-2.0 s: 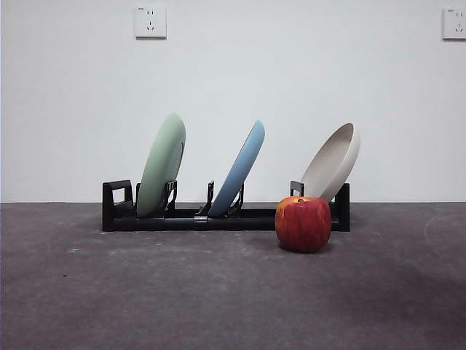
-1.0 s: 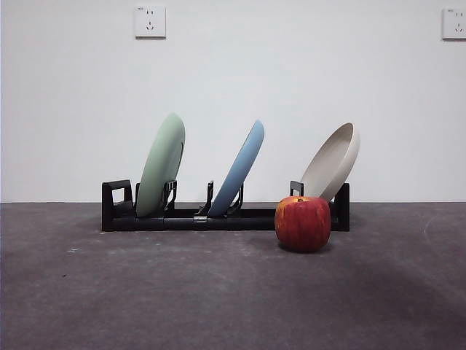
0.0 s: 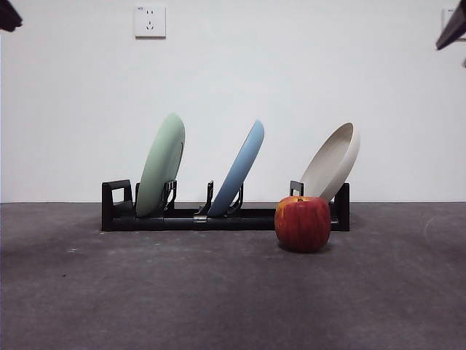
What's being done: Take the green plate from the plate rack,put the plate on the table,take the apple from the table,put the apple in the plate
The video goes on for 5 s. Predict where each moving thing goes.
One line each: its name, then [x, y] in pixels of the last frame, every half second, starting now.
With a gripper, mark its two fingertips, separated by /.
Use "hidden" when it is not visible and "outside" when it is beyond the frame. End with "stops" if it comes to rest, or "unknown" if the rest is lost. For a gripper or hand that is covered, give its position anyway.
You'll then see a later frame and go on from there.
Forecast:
green plate: [161, 165] [161, 165] [161, 165] [161, 164] [158, 144] [125, 45] [149, 61] [160, 222] [159, 252] stops
left gripper: [20, 24]/[47, 0] [67, 46]/[103, 15] [134, 96]/[167, 75] [154, 130]/[181, 117] [176, 118]/[182, 120] outside outside [205, 208]/[216, 218] [195, 244]/[224, 265] outside outside
right gripper: [437, 49]/[463, 66] [430, 45]/[465, 72] [426, 51]/[465, 79] [424, 63]/[465, 90] [423, 62]/[465, 89] [421, 58]/[465, 85] [421, 58]/[465, 85] [421, 58]/[465, 85] [408, 55]/[454, 86] [327, 62]/[387, 101] [264, 185]/[320, 186]

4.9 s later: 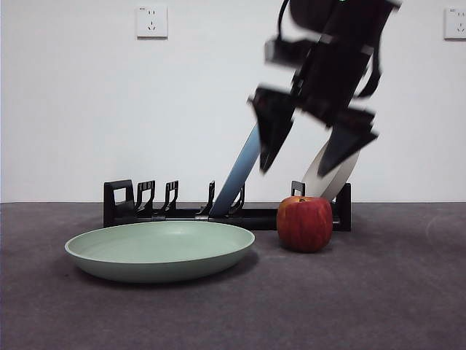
red apple: [303, 224] [299, 217] [276, 182] [151, 153] [162, 228] [160, 228] stops
left gripper: outside outside outside outside outside outside outside outside outside [62, 86]/[69, 77] [39, 92]/[45, 83]
right gripper: [264, 174]/[320, 176] [265, 213]/[317, 205] [255, 168]/[299, 164] [121, 140]/[179, 140] [132, 222]/[188, 211] [126, 222]/[197, 220] [150, 130]/[219, 143] [283, 20]/[304, 29] outside [425, 115]/[429, 123] [424, 114]/[427, 122]

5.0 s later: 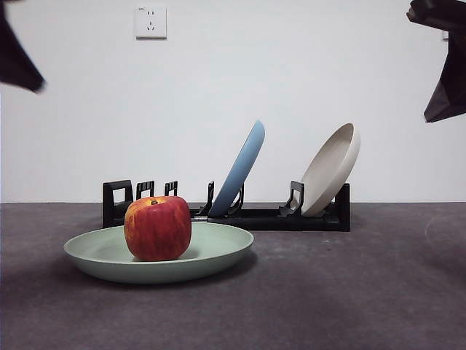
right gripper: [424, 114]/[427, 122] [424, 114]/[427, 122] [424, 114]/[427, 122] [426, 112]/[430, 120] [437, 106]/[441, 114] outside outside outside outside outside outside

